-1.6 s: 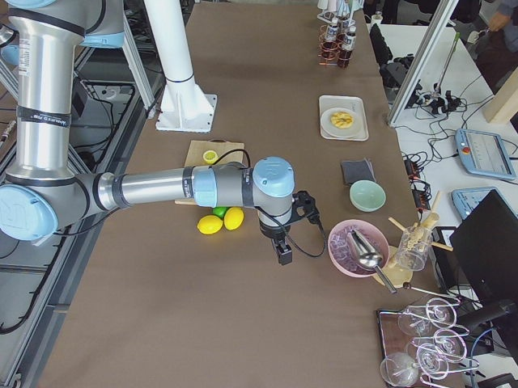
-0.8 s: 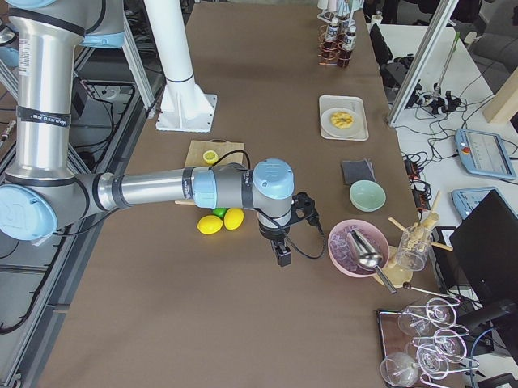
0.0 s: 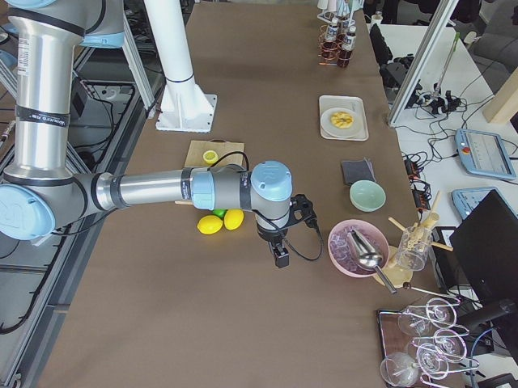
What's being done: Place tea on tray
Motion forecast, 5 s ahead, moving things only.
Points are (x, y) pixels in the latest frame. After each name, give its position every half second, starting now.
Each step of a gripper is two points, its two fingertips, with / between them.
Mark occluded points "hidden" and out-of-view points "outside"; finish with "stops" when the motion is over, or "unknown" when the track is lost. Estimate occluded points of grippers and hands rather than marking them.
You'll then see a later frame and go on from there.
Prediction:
dark tea bottle with white label: (330, 39) (330, 39) (330, 39) (330, 39) (330, 39) (330, 39) (330, 39) (330, 39) (330, 39) (332, 29) (330, 23)
robot's left gripper: outside outside outside outside/(308, 2) (330, 1)/(327, 9) (338, 13)/(336, 21) (338, 17)/(336, 24) (336, 20)/(335, 26) (336, 22)/(336, 25) (340, 12)/(339, 15) outside

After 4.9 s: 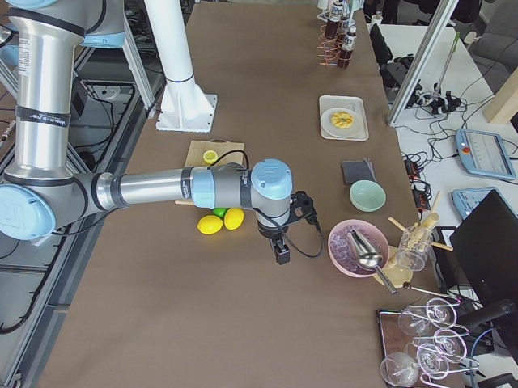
dark tea bottle with white label: (334, 19) (318, 36) (303, 53) (287, 71) (276, 91) (270, 99) stops
robot's left gripper: outside outside (311, 11)/(311, 13) (296, 52)/(296, 55) (282, 74)/(281, 78) (278, 81)/(277, 85) (277, 83)/(277, 88) (277, 76)/(276, 85) (281, 55)/(278, 64) (288, 32)/(284, 41) (295, 25)/(290, 34)
robot's right gripper: (268, 233)/(280, 259) (271, 230)/(282, 256) (274, 226)/(284, 252) (274, 225)/(284, 252) (274, 225)/(284, 251) (274, 225)/(284, 251) (274, 224)/(285, 250) (293, 192)/(302, 218) (300, 132)/(304, 154) (285, 89)/(284, 107) (268, 74)/(266, 88)

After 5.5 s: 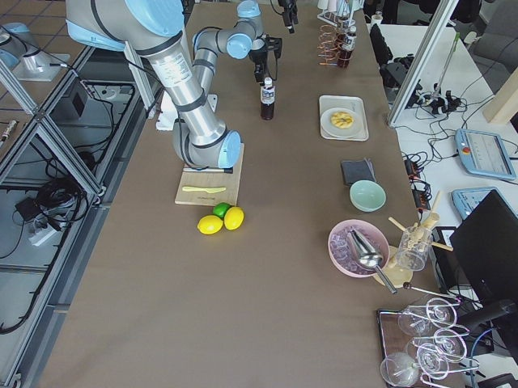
dark tea bottle with white label: (268, 99) (268, 99) (268, 98) (282, 89) (308, 76) (331, 74) (343, 82) (342, 89) stops
robot's left gripper: (295, 26)/(291, 35) (294, 26)/(291, 34) (294, 26)/(290, 34) (292, 26)/(288, 34) (296, 14)/(292, 20) outside/(296, 3) outside outside outside outside outside
robot's right gripper: (264, 74)/(263, 86) (267, 77)/(265, 87) (269, 78)/(268, 85) (282, 71)/(281, 76) (310, 55)/(310, 59) (335, 53)/(335, 57) (347, 63)/(348, 68) (346, 71)/(347, 75) (345, 63)/(346, 73) (344, 57)/(346, 70) (339, 69)/(343, 83)

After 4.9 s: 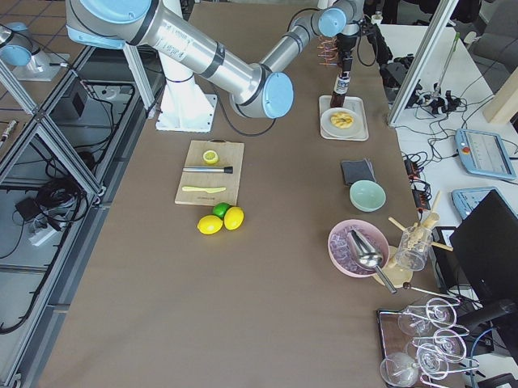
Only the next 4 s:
robot's right gripper: (340, 63)/(343, 77) (344, 96)/(350, 111) (345, 162)/(356, 182) (317, 212)/(326, 236) (306, 236)/(315, 263) (304, 246)/(312, 275) stops

